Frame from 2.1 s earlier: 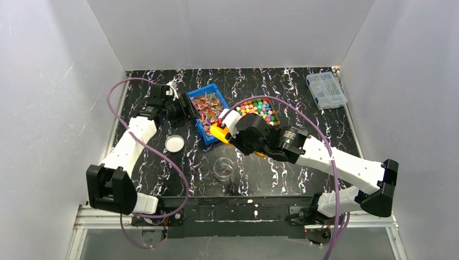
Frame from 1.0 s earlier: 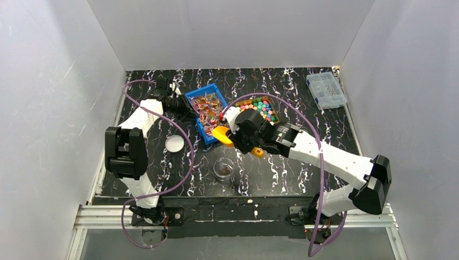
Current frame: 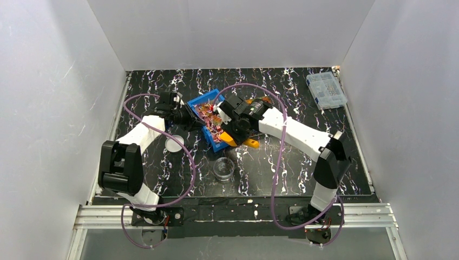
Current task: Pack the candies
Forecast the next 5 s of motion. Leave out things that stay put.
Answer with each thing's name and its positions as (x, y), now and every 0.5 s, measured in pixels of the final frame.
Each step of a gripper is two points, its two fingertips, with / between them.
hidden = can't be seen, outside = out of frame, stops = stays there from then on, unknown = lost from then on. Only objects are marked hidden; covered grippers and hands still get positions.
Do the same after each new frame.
orange plastic scoop: (237, 139) (232, 138) (228, 137) (228, 136) (228, 134) (229, 133) (237, 135) (244, 137) (246, 153) (246, 169) (247, 176)
robot's left gripper: (204, 125)/(205, 124) (206, 128)/(207, 127) (206, 129)/(207, 128) (206, 129)/(207, 128) (206, 131)/(209, 128) (205, 130)/(212, 125) (202, 127)/(211, 123) (197, 136)/(206, 132) (192, 149)/(202, 147) (190, 157)/(201, 156) (191, 159)/(201, 158)
robot's right gripper: (237, 143)/(242, 138) (233, 142)/(237, 137) (228, 140)/(232, 136) (229, 139)/(233, 135) (227, 133)/(232, 129) (231, 134)/(235, 130) (237, 134)/(242, 130) (246, 142)/(251, 138) (247, 167)/(251, 161) (249, 177)/(252, 171) (247, 179)/(251, 173)

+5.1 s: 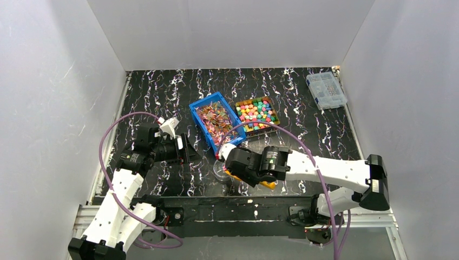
orange plastic scoop: (247, 176) (242, 174) (239, 172) (240, 168) (241, 158) (239, 143) (236, 139) (232, 137) stops
robot's left gripper: (191, 158)/(201, 158) (191, 159)/(201, 159) (192, 161)/(202, 161) (193, 161)/(203, 161) (195, 155)/(205, 153) (199, 142)/(208, 138) (203, 137)/(209, 134) (207, 135)/(209, 134) stops
robot's right gripper: (248, 179)/(251, 173) (245, 177)/(248, 171) (244, 177)/(248, 171) (244, 172)/(248, 166) (243, 159)/(247, 154) (239, 141)/(244, 137) (238, 143)/(243, 139) (233, 141)/(238, 138) (229, 136)/(233, 133) stops

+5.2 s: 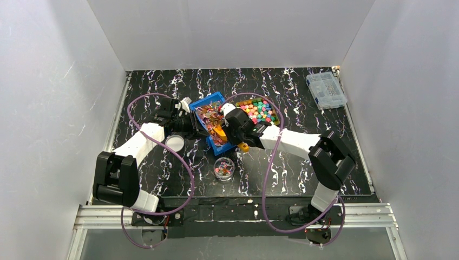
orange plastic scoop: (228, 137) (225, 133) (224, 128) (228, 131) (232, 135) (236, 138) (240, 141) (242, 141) (244, 157) (245, 170) (245, 174)
robot's left gripper: (207, 135)/(209, 134) (208, 135)/(209, 134) (209, 134)/(210, 134) (209, 134)/(210, 134) (208, 135)/(211, 134) (206, 136)/(212, 133) (206, 136)/(212, 133) (204, 137)/(211, 135) (197, 141)/(205, 139) (194, 154)/(202, 153) (191, 163)/(199, 163)
robot's right gripper: (229, 138)/(234, 135) (228, 136)/(233, 133) (219, 124)/(224, 121) (225, 132)/(230, 129) (229, 134)/(234, 131) (234, 140)/(239, 137) (239, 143)/(244, 140) (242, 146)/(247, 142) (244, 150)/(249, 145) (246, 169)/(250, 163) (248, 177)/(252, 171)

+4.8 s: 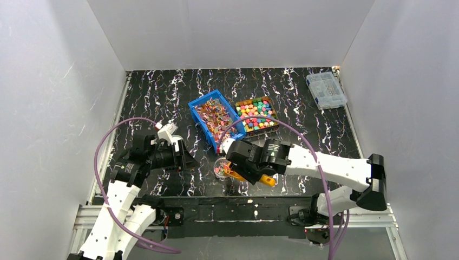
orange plastic scoop: (247, 175) (243, 174) (245, 172) (250, 160) (259, 140) (268, 119) (268, 113) (265, 115) (264, 115) stops
robot's right gripper: (248, 178)/(252, 172) (245, 179)/(249, 173) (248, 177)/(252, 171) (253, 162)/(258, 157) (270, 138)/(276, 134) (272, 121)/(277, 117) (276, 119)/(279, 114) (275, 119)/(278, 114) (276, 119)/(279, 114) (276, 121)/(279, 116) (270, 120)/(273, 114)

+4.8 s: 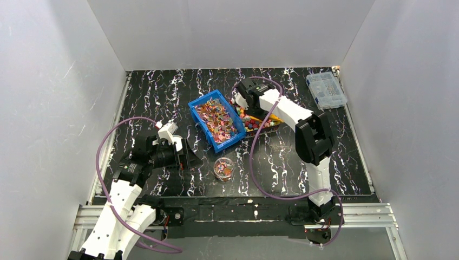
orange plastic scoop: (262, 115) (261, 118) (259, 119) (256, 118) (258, 117) (263, 117) (264, 121) (255, 140) (247, 158) (243, 169) (245, 171)
robot's right gripper: (267, 119)/(270, 114) (261, 122)/(265, 118) (257, 121)/(260, 117) (257, 121)/(260, 118) (261, 121)/(265, 117) (265, 118)/(270, 114) (264, 128)/(268, 124) (249, 150)/(253, 144) (245, 170)/(249, 164) (246, 177)/(250, 171) (249, 178)/(253, 172)

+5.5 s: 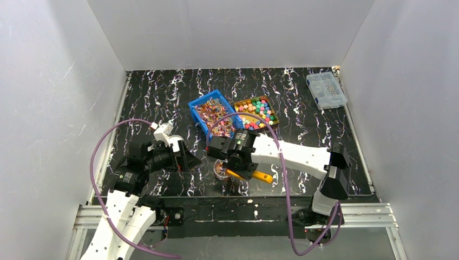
orange plastic scoop: (246, 174) (247, 171) (256, 152) (268, 135) (272, 124) (266, 119) (263, 119) (262, 119) (261, 120) stops
robot's right gripper: (250, 177)/(253, 171) (250, 174)/(254, 168) (254, 156)/(259, 151) (271, 134)/(276, 129) (280, 125)/(282, 120) (277, 120)/(278, 114) (276, 116)/(276, 110) (274, 121)/(273, 116) (268, 123)/(267, 118) stops

